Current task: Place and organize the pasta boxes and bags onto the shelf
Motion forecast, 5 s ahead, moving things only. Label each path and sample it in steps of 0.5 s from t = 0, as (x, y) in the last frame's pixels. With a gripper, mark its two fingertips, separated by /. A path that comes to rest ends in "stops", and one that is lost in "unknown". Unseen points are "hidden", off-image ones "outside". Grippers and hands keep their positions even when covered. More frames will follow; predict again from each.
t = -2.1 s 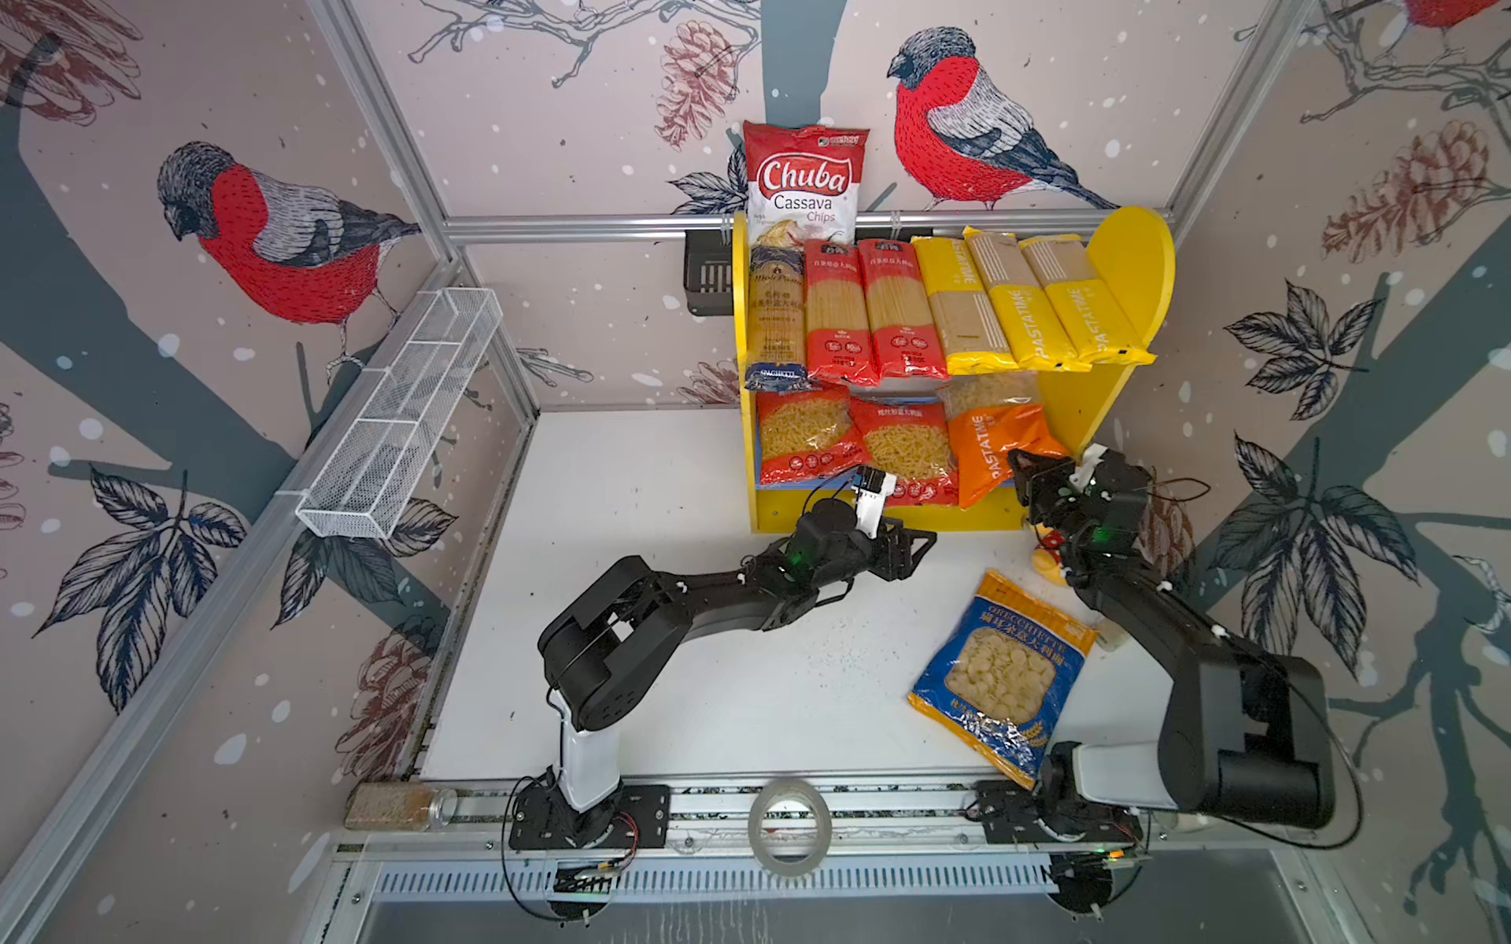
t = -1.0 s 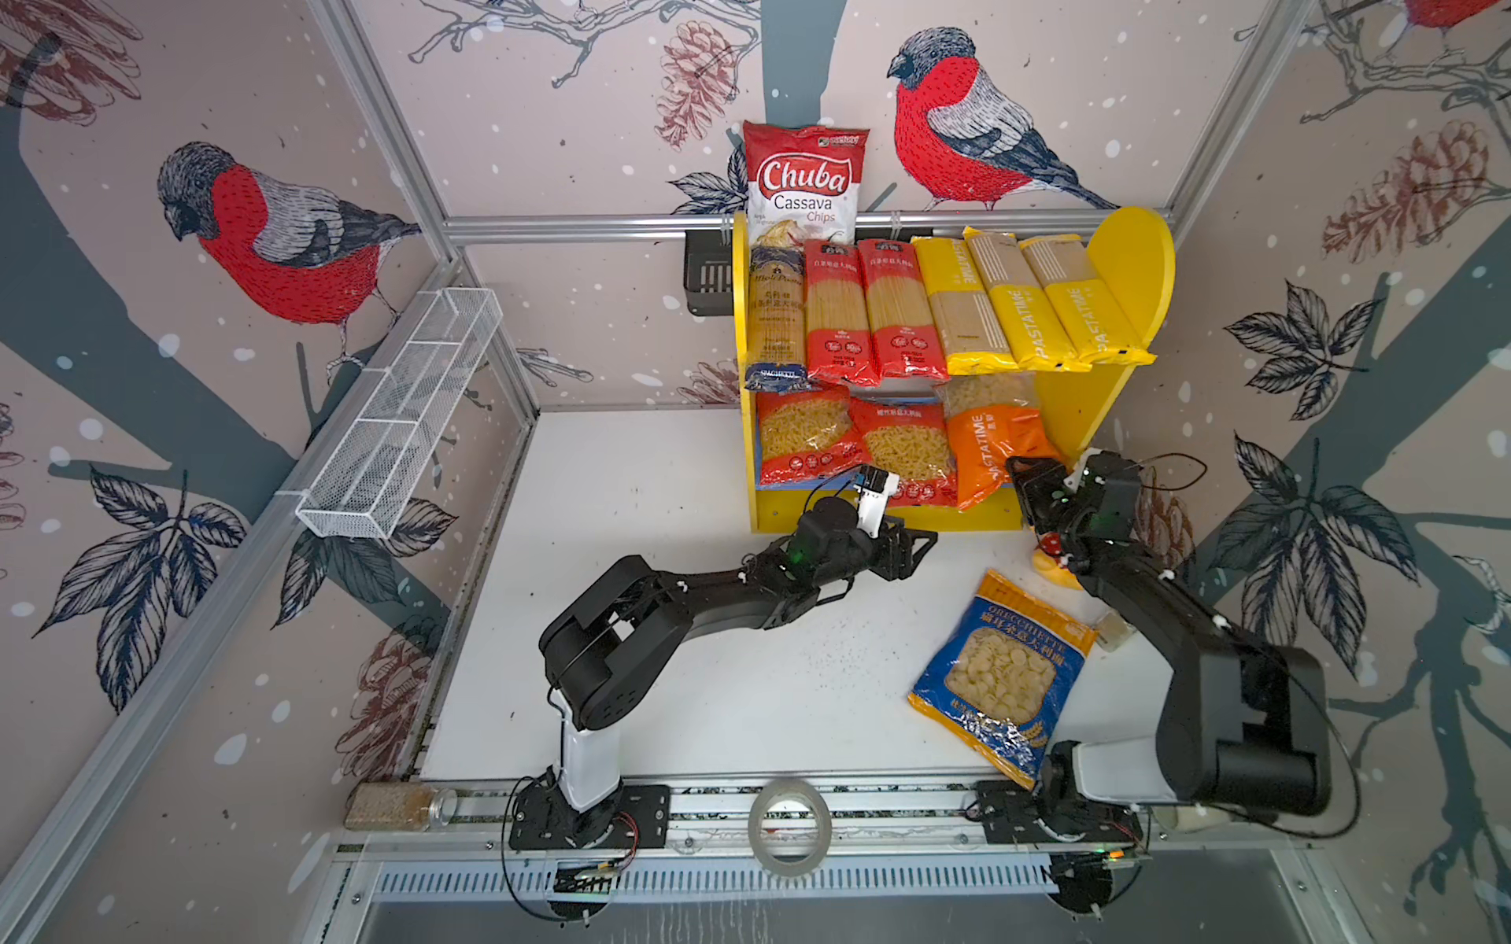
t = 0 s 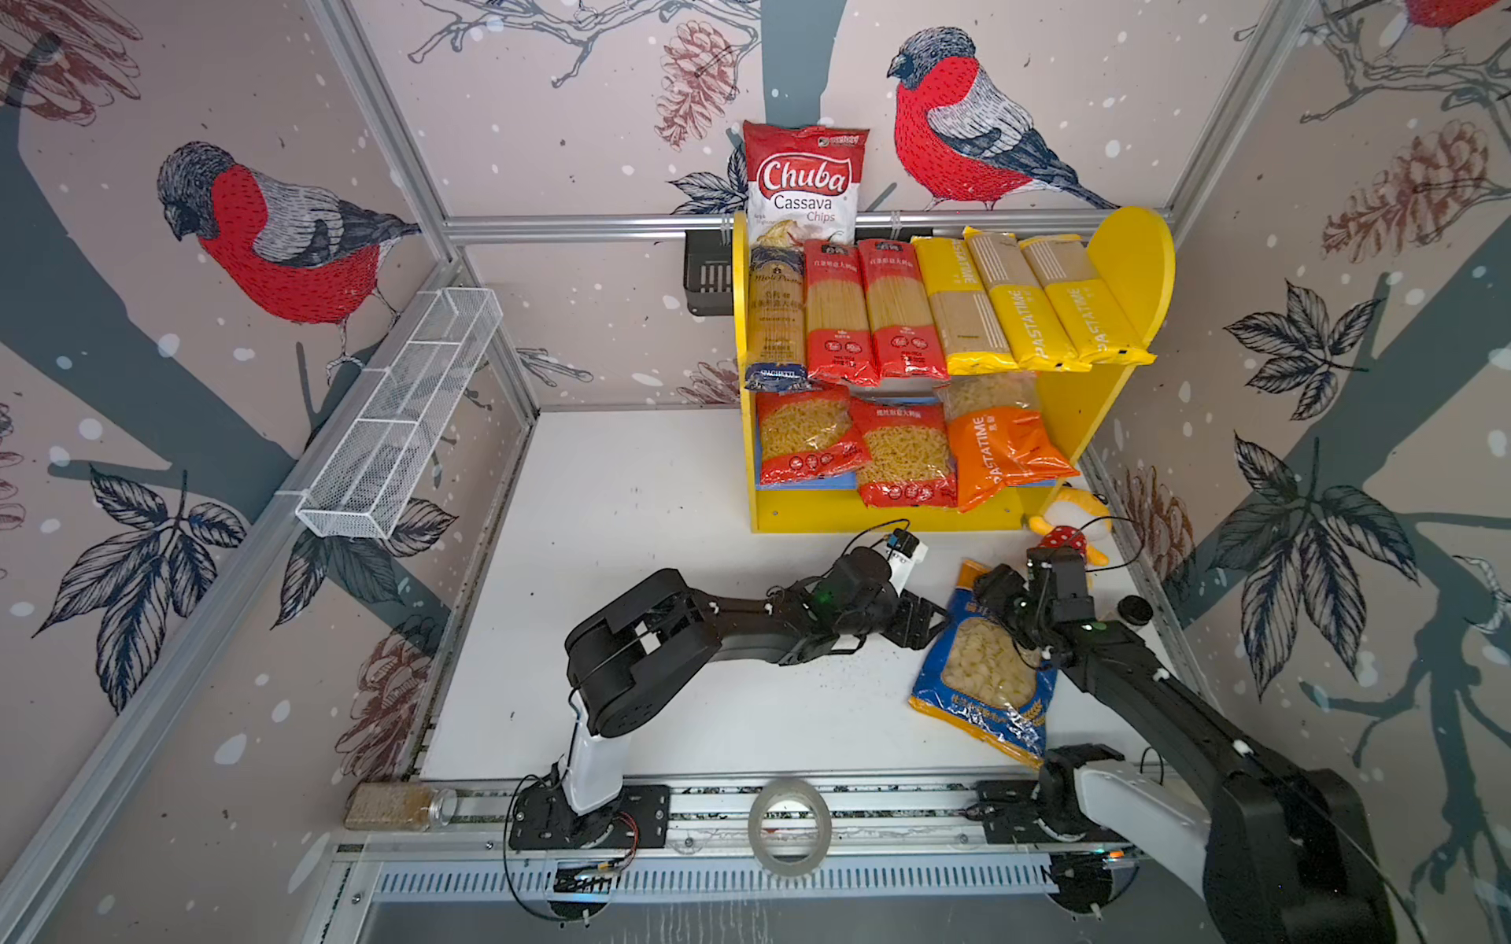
blue pasta bag: (989, 666) (942, 632) (942, 628) (927, 621) (930, 606) (946, 581) (945, 568) (938, 571) (919, 559) (901, 543) (899, 543)
robot's left gripper: (921, 602)/(952, 619) (875, 585)/(908, 597) (873, 620)/(909, 627) (872, 624)/(902, 624) (877, 596)/(893, 595) (871, 573)/(892, 572) (862, 566)/(886, 565) (857, 610)/(885, 607) (865, 607)/(893, 604) (848, 590)/(876, 586) (840, 595)/(869, 593)
robot's right gripper: (976, 586)/(1002, 613) (901, 549)/(925, 573) (985, 582)/(1023, 620) (949, 611)/(962, 624) (950, 584)/(953, 589) (966, 544)/(967, 549) (959, 527)/(959, 531) (964, 560)/(965, 565) (940, 537)/(941, 543) (920, 503)/(920, 515) (934, 554)/(949, 581)

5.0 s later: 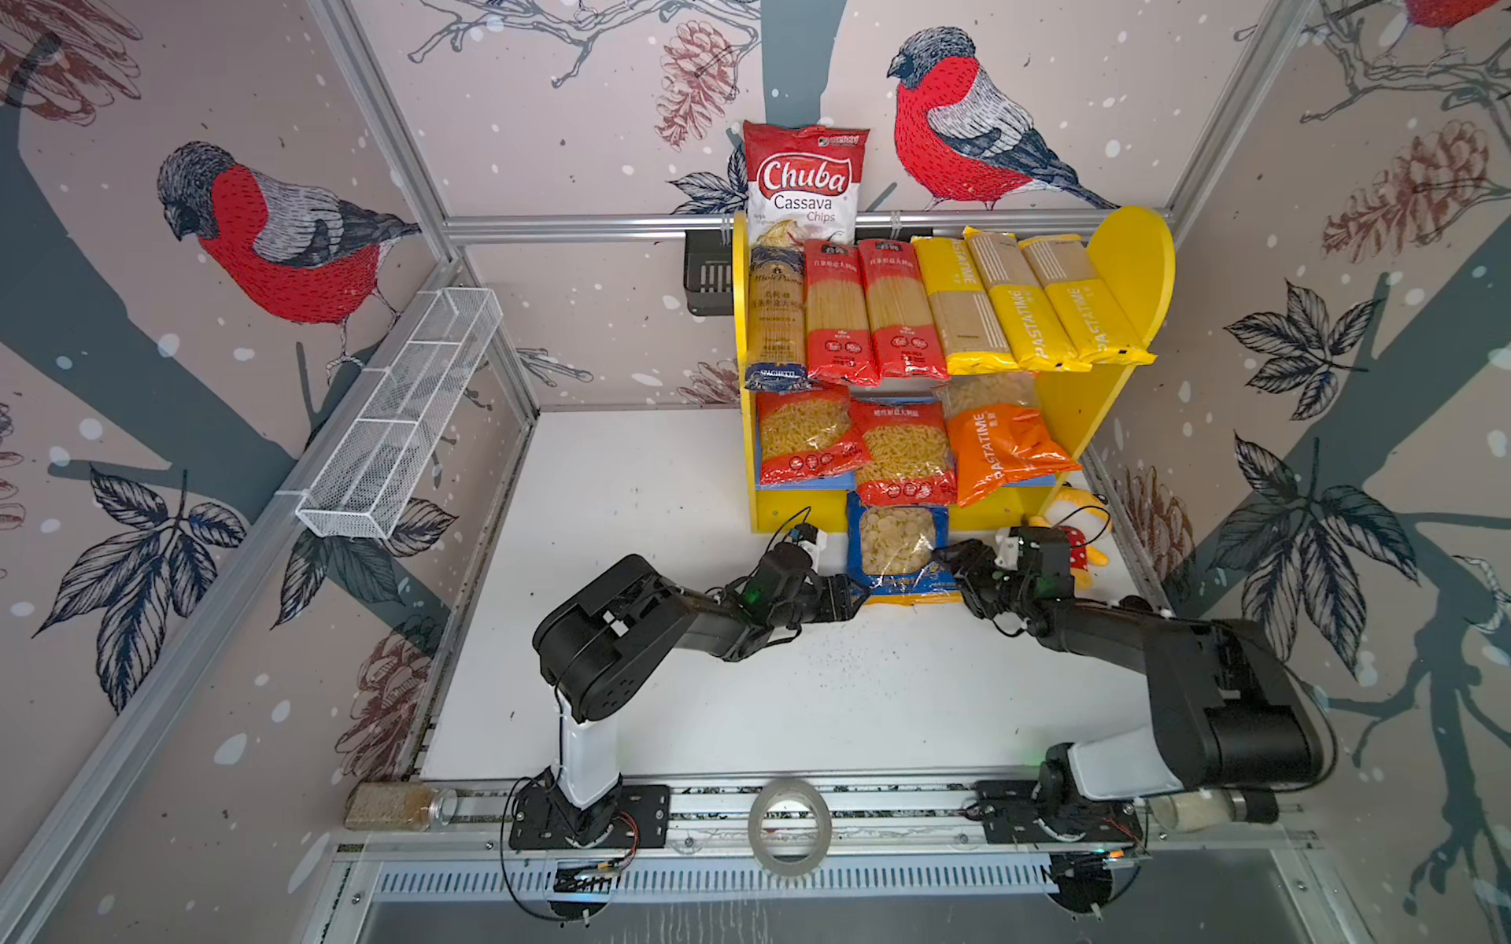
blue pasta bag: (899, 543) (892, 536) (888, 491) stops
robot's left gripper: (840, 595)/(869, 593) (841, 592)/(868, 588) (838, 551)/(866, 548) (829, 552)/(858, 551) (831, 562)/(861, 562) (817, 546)/(849, 549) (736, 519)/(781, 528) (598, 547)/(651, 535) (576, 536)/(636, 525) (571, 541)/(631, 530) (562, 539)/(621, 523)
robot's right gripper: (934, 554)/(949, 581) (916, 575)/(918, 580) (917, 512)/(918, 513) (921, 518)/(928, 537) (907, 533)/(909, 539) (906, 519)/(913, 535) (966, 528)/(987, 544) (1081, 526)/(1124, 561) (1052, 537)/(1099, 565) (1042, 514)/(1097, 543) (1038, 515)/(1094, 543)

